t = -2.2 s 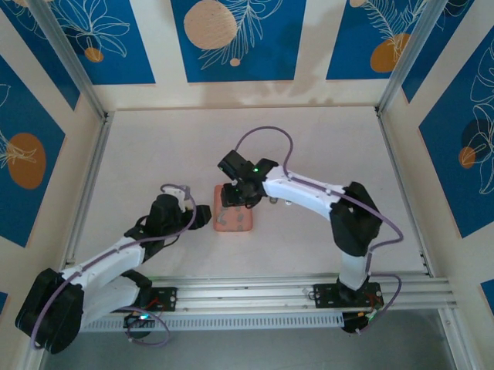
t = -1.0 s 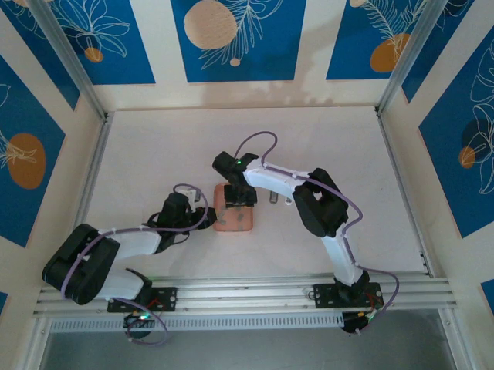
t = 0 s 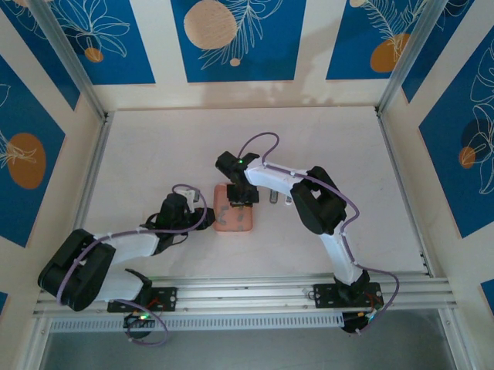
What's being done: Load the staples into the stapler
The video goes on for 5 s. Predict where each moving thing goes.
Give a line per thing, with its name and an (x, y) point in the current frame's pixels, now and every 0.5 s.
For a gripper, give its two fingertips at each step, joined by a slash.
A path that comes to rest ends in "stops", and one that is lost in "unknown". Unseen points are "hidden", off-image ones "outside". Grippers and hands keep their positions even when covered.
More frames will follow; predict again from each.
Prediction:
robot's left gripper: (209, 214)/(214, 213) (207, 213)/(212, 213) (204, 211)/(212, 211) (205, 198)/(218, 199) (221, 187)/(235, 192) stops
robot's right gripper: (239, 206)/(244, 206) (239, 205)/(242, 205) (235, 204)/(238, 204) (246, 188)/(249, 188) (286, 190)/(290, 190) (291, 193)/(294, 193) (290, 193)/(294, 194) stops

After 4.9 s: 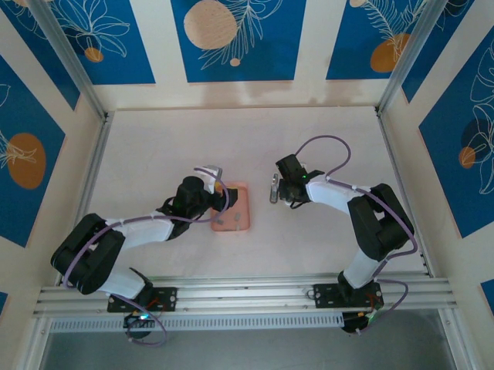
robot's right gripper: (287, 192)/(292, 192) (285, 192)/(293, 192) (291, 182)/(300, 186) (291, 185)/(300, 191) (290, 188)/(298, 193) (291, 190)/(298, 194) (290, 192)/(296, 197) (290, 193)/(296, 197) (289, 193)/(295, 197) (284, 192)/(293, 195) (256, 195)/(266, 196)

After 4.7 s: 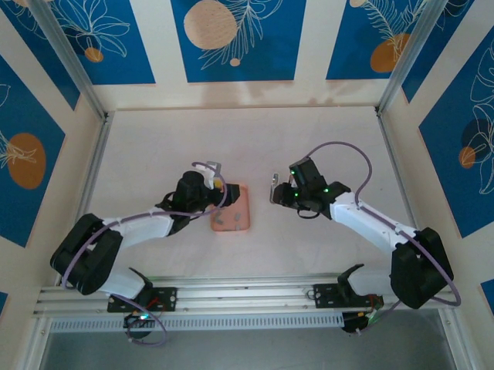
pink plastic tray: (230, 207) (230, 207) (232, 206) (237, 206) stops
strip of staples: (237, 217) (237, 217) (240, 216) (245, 215) (247, 215) (248, 215) (248, 215) (248, 215) hidden hidden hidden
robot's left gripper: (221, 183)/(238, 186) (209, 192)/(227, 193) (206, 212)/(223, 212) (215, 218)/(230, 218) (219, 219)/(230, 219) (216, 218)/(225, 217) (217, 218)/(224, 217) (218, 217)/(224, 217) (216, 215)/(221, 215) (210, 211)/(217, 211) (213, 203)/(222, 204)
robot's right gripper: (277, 196)/(286, 198) (248, 197)/(260, 198) (248, 202)/(261, 202) (245, 202)/(258, 202) (241, 205)/(252, 205) (242, 212)/(253, 211) (245, 215)/(255, 213) (245, 216)/(253, 214) (247, 214)/(251, 214) (245, 200)/(249, 200) (283, 212)/(287, 212)

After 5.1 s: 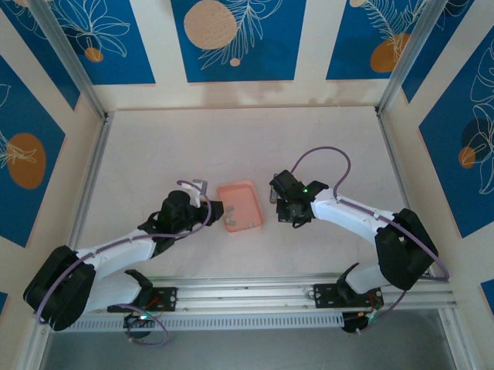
robot's right gripper: (286, 215)/(291, 215) (279, 200)/(282, 200) (275, 190)/(279, 191) (274, 191)/(278, 192) stops

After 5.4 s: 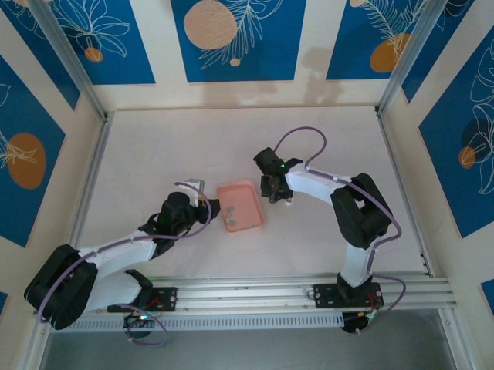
silver metal stapler part: (274, 189) hidden hidden hidden (276, 210) (276, 210) (276, 210) (276, 209) (274, 217) stops
robot's right gripper: (269, 191)/(279, 192) (271, 194)/(279, 194) (272, 197)/(278, 197) (276, 224)/(283, 223) (275, 216)/(282, 216) (271, 211)/(279, 210) (275, 213)/(280, 212) (274, 213)/(279, 212) (271, 210)/(277, 209) (275, 220)/(280, 219) (277, 224)/(282, 223)

